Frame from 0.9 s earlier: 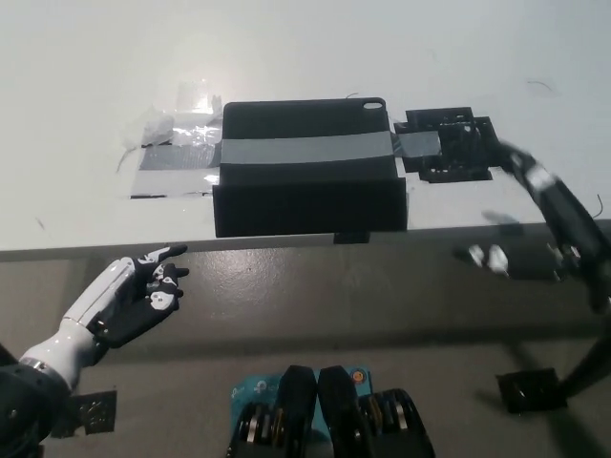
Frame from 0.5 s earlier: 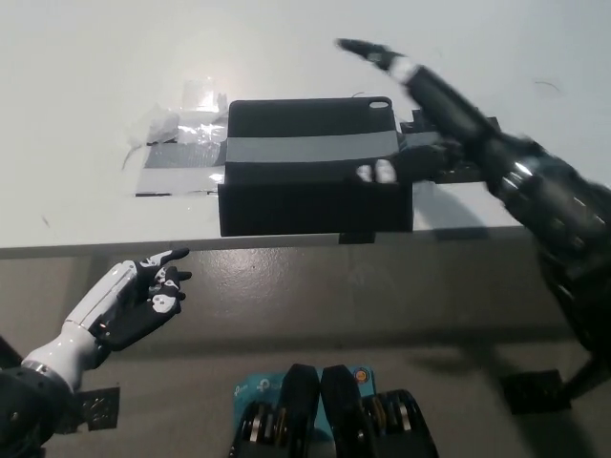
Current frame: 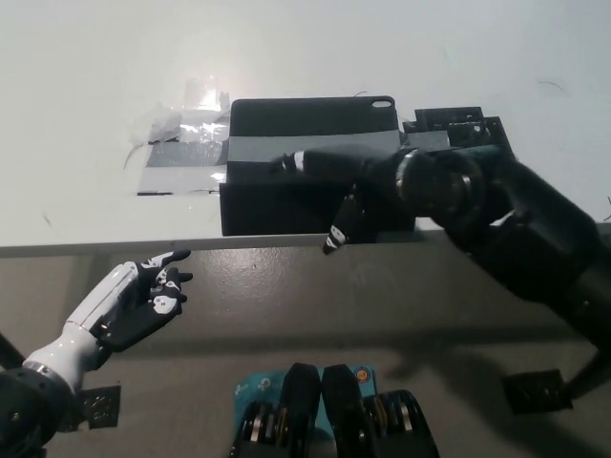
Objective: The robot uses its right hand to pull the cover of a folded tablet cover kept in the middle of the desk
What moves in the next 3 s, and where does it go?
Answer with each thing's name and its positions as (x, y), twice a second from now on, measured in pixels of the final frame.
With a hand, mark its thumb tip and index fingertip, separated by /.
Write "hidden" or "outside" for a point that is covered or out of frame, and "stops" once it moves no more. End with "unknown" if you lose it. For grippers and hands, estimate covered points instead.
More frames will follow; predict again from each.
black tablet cover: (315, 167) (315, 167) (315, 167) (315, 167) (312, 169) (313, 180) (323, 181)
left robot hand: (174, 270)/(191, 253) (174, 270)/(191, 253) (174, 270)/(191, 253) (176, 265)/(193, 247) (173, 260)/(191, 242) (172, 257)/(190, 239) (171, 252)/(188, 232)
right robot hand: (325, 252)/(270, 165) (347, 247)/(300, 172) (356, 253)/(319, 176) (373, 254)/(323, 179) (376, 267)/(327, 192) (358, 320)/(322, 239) (360, 329)/(334, 239)

